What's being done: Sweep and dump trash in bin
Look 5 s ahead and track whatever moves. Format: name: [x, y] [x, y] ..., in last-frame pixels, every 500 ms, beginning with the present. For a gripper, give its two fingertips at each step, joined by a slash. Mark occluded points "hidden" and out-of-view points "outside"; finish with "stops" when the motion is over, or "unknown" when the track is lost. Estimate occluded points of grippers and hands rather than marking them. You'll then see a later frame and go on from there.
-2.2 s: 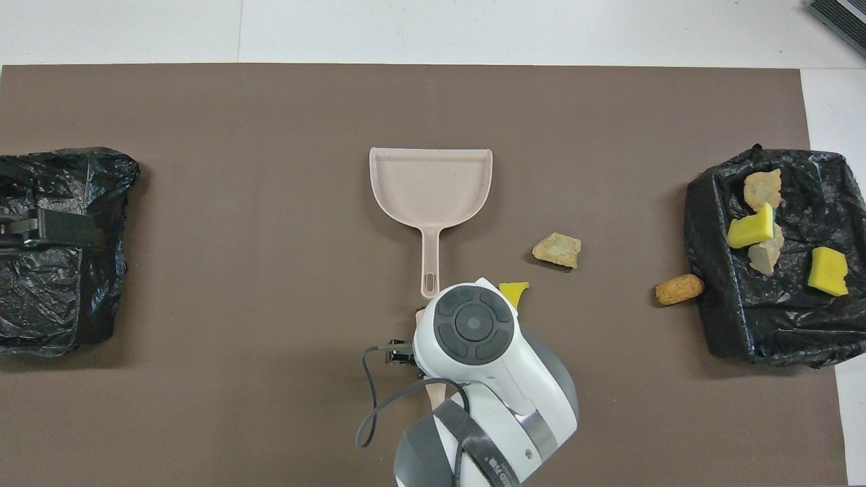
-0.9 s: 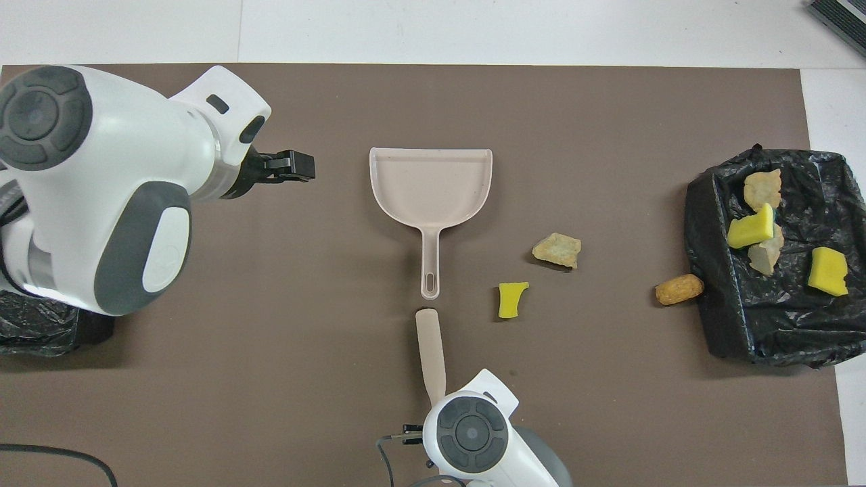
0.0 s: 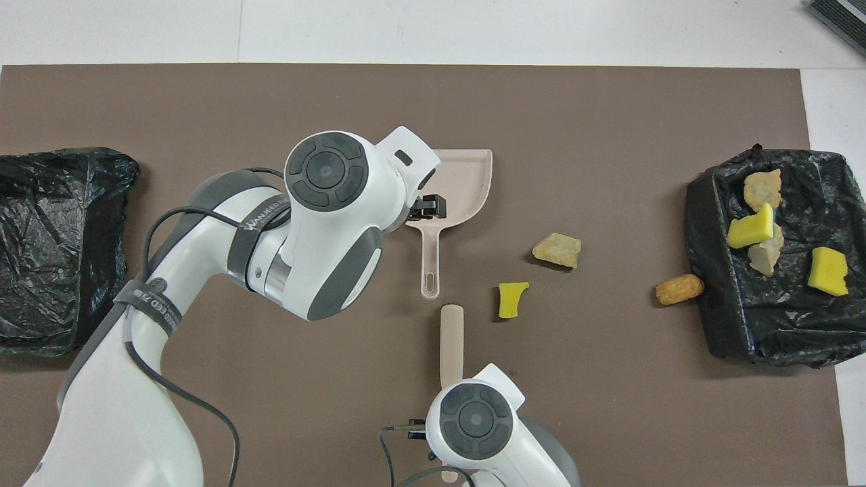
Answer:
beige dustpan: [430, 203] [430, 203] [430, 203] [423, 203] [409, 198] [375, 206] [360, 261] [371, 312] [369, 334] stops
beige hand brush: [451, 388] [491, 377] [571, 349] [658, 332] [690, 345] [672, 340] [619, 319] [623, 307] [673, 322] [691, 333] [656, 322]
orange-brown nugget: [679, 288] [679, 288] [679, 288] hidden [679, 288] [679, 288] [668, 284] hidden [648, 295] [649, 295] [621, 291]
robot's left gripper: [427, 213]/[373, 215] [445, 243]/[395, 244] [449, 252]/[400, 252] [429, 259]/[412, 259] [397, 251]/[380, 247] [338, 260]/[322, 249] [303, 303]/[290, 290] [313, 368]/[304, 351] [306, 374]/[298, 357] stops
robot's right gripper: [458, 433]/[443, 432] [491, 429]/[475, 426] [571, 395]/[555, 391] [666, 373]/[649, 369] [701, 391]/[683, 386] [678, 382]/[662, 378] [609, 357]/[594, 356] [631, 348]/[615, 345] [679, 364]/[663, 361] [703, 379]/[687, 377] [670, 362]/[655, 362]

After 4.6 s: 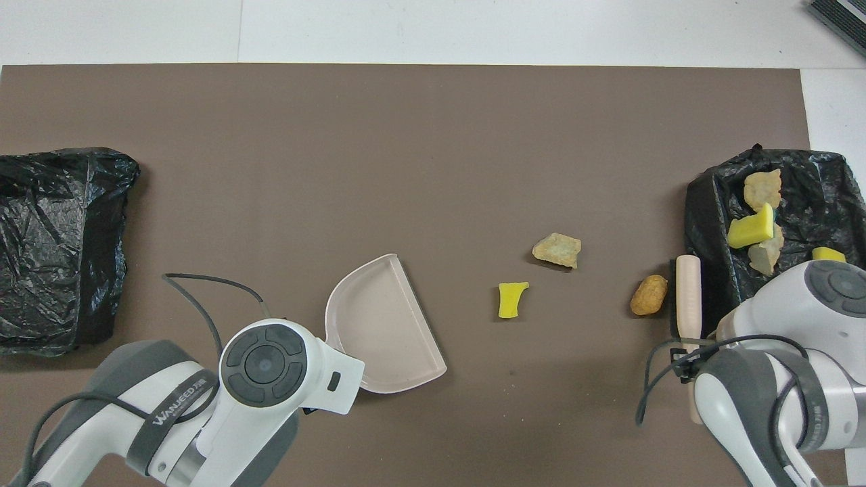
beige hand brush: [693, 335] [646, 318] [583, 295] [522, 300] [459, 313] [449, 337] [506, 342] [536, 352] [490, 357] [436, 349] [457, 333]
bread chunk with striped crust: [558, 250] [558, 250] [539, 240] [478, 239] [422, 251] [408, 254] stops
yellow sponge piece: [511, 299] [511, 299] [511, 299] [485, 317] [478, 322] [478, 322] [478, 322] [478, 322] [456, 321] [404, 316] [407, 320]
orange-brown nugget: [649, 295] [613, 290] [553, 280] [489, 288] [435, 301] [408, 314] [403, 317] [403, 317] [399, 314] [382, 305] [371, 300]
robot's right gripper: [699, 378]/[683, 376] [659, 358]/[644, 358] [594, 332]/[580, 333] [533, 336]/[520, 339] [470, 356]/[456, 359] [447, 382]/[432, 384] [521, 383]/[505, 383] [553, 396]/[537, 396] [497, 404]/[483, 404] [429, 396]/[414, 395] [473, 381]/[458, 384]

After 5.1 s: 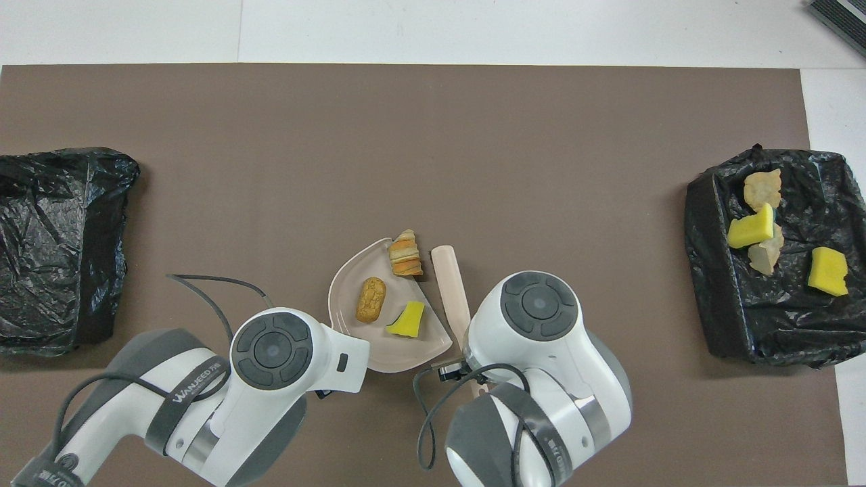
beige dustpan: [372, 321] [357, 300] [355, 296] [352, 291] [333, 273] [261, 224] [147, 194] [57, 193] [2, 244] [0, 284] hidden
beige hand brush: [463, 325] [469, 271] [439, 293] [433, 305] [479, 299] [475, 332] [430, 381] [418, 401] [424, 402] stops
bread chunk with striped crust: [406, 254] [394, 245] [375, 260] [360, 270] [341, 254] [269, 203] [154, 170] [62, 167] [0, 202] hidden [12, 297]
yellow sponge piece: [406, 319] [392, 299] [385, 305] [380, 308] [368, 289] [303, 234] [195, 193] [98, 191] [16, 241] hidden hidden
orange-brown nugget: [371, 299] [355, 284] [346, 291] [338, 296] [319, 282] [249, 240] [135, 212] [64, 200] hidden hidden [11, 276]
robot's left gripper: [315, 361]/[306, 345] [309, 353]/[297, 339] [309, 345]/[297, 333] [310, 345]/[297, 333] [304, 335]/[289, 325] [232, 295]/[213, 287] [117, 266]/[93, 263] [7, 268]/outside outside outside outside
robot's right gripper: [481, 369]/[467, 373] [491, 309]/[478, 315] [466, 319]/[454, 327] [457, 342]/[445, 352] [522, 338]/[509, 347] [498, 376]/[483, 380] [442, 434]/[427, 436] [427, 447]/[412, 448] [440, 436]/[400, 437] [480, 386]/[421, 389] [565, 313]/[503, 323]

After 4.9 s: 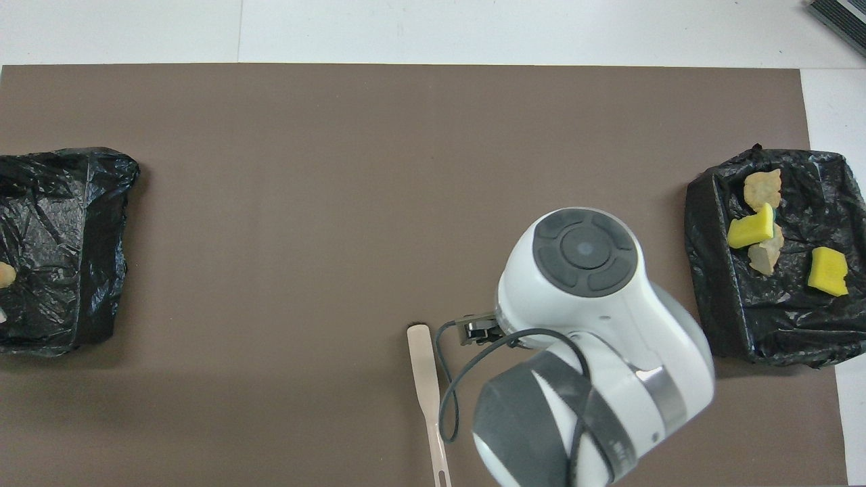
beige dustpan: hidden hidden hidden hidden hidden hidden [0, 171] [2, 149] [87, 152] [218, 164] [347, 181]
bread chunk with striped crust: [0, 314] [58, 236] [50, 233] stops
yellow sponge piece: hidden hidden [0, 283] [0, 270] [3, 254] [21, 230] [57, 193] [64, 180] hidden hidden [64, 180]
orange-brown nugget: [1, 275] [46, 280] [51, 287] [51, 288] [51, 288] [51, 288] [51, 288] [51, 288] [51, 288] [51, 288] hidden
robot's left gripper: outside outside outside outside outside outside outside outside outside [199, 247]/[176, 239] [352, 249]/[333, 246]
robot's right gripper: [543, 328]/[482, 337] [672, 258]/[608, 275] [777, 232]/[709, 245] [819, 224]/[745, 226] [831, 224]/[754, 225] [837, 229]/[759, 229] [819, 254]/[745, 250] stops

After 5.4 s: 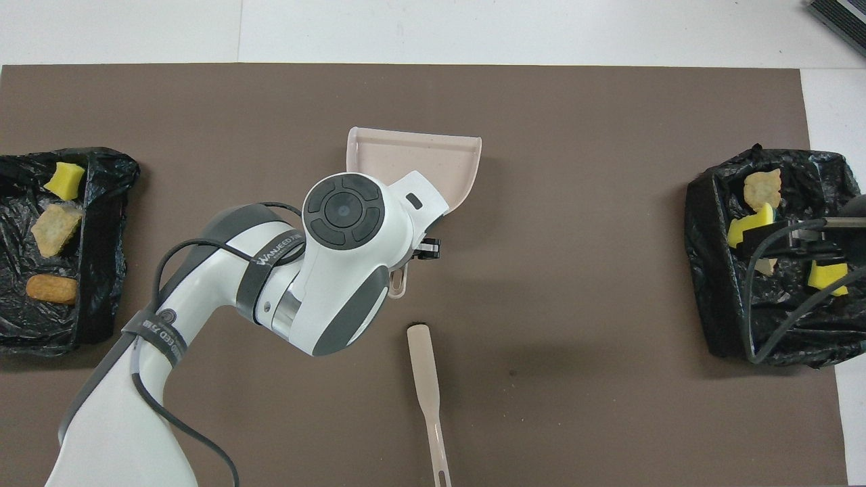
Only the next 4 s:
beige dustpan: [410, 188] [429, 211] [421, 212] stops
robot's left gripper: [410, 252]/[393, 250] [427, 268]/[411, 266] [428, 267]/[411, 267] [436, 243]/[386, 250] [361, 214]/[307, 226] [268, 221]/[208, 229] [171, 221]/[107, 226] [126, 219]/[54, 225] [78, 242]/outside

